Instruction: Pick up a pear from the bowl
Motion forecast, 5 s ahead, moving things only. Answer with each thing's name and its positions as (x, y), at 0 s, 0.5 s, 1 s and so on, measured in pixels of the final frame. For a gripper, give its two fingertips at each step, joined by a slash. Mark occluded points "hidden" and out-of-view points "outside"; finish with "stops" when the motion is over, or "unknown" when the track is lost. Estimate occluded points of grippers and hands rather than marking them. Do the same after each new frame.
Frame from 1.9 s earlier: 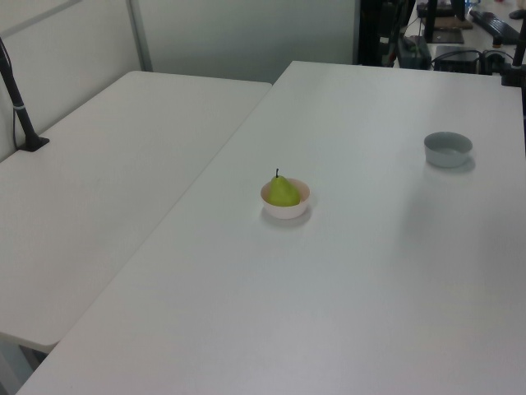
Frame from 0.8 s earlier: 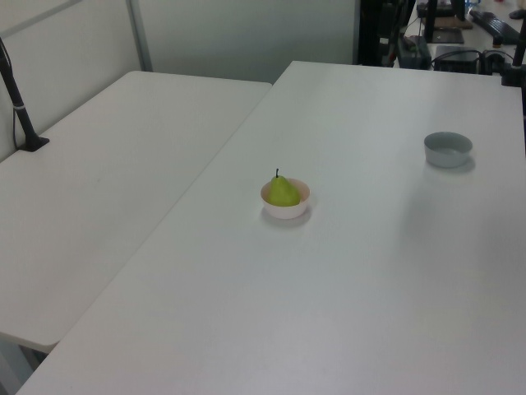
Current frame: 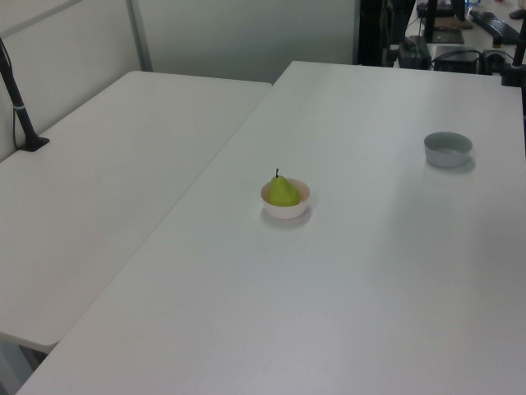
green pear: (284, 193) (284, 193) (284, 193) (284, 193) (284, 193) (284, 193) (283, 193) (282, 193) (278, 186) (273, 170) (293, 143)
gripper: (384, 49)/(390, 61) (359, 66)/(358, 80) (330, 105)/(323, 121) (308, 141)/(305, 162) (297, 161)/(295, 183) (293, 173)/(292, 196) (288, 179)/(287, 201) (287, 185)/(286, 200) (285, 181)/(284, 196) (280, 163)/(277, 177) (295, 139)/(292, 152)

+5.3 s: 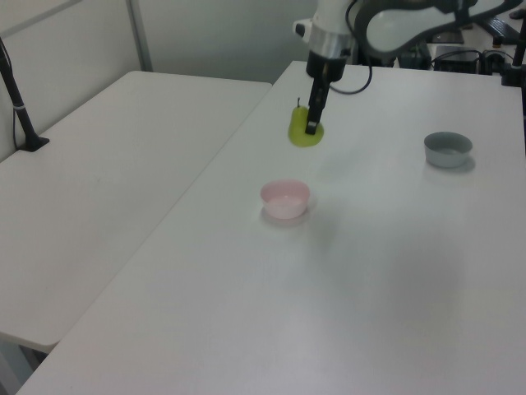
green pear: (305, 128) (339, 99) (366, 72) (387, 61) (389, 71) (383, 88) (377, 104) (374, 119) stops
gripper: (312, 121)/(309, 133) (346, 91)/(343, 102) (373, 66)/(371, 76) (392, 52)/(392, 62) (392, 64)/(391, 74) (391, 81)/(388, 91) (386, 100)/(382, 109) (381, 114)/(376, 124) (381, 113)/(376, 125) (388, 101)/(380, 116) (403, 66)/(397, 78)

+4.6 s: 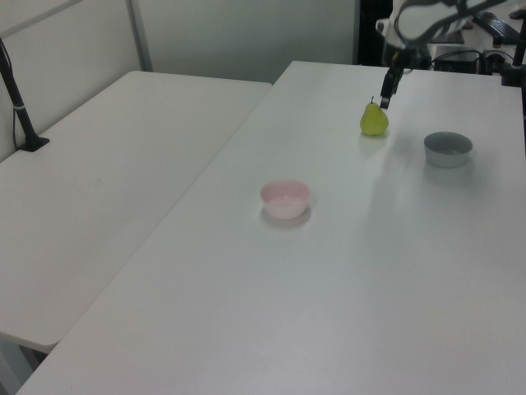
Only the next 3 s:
gripper: (391, 95)/(384, 109) (405, 62)/(398, 73) (408, 48)/(396, 57) (399, 47)/(383, 57) (387, 46)/(380, 58) stops

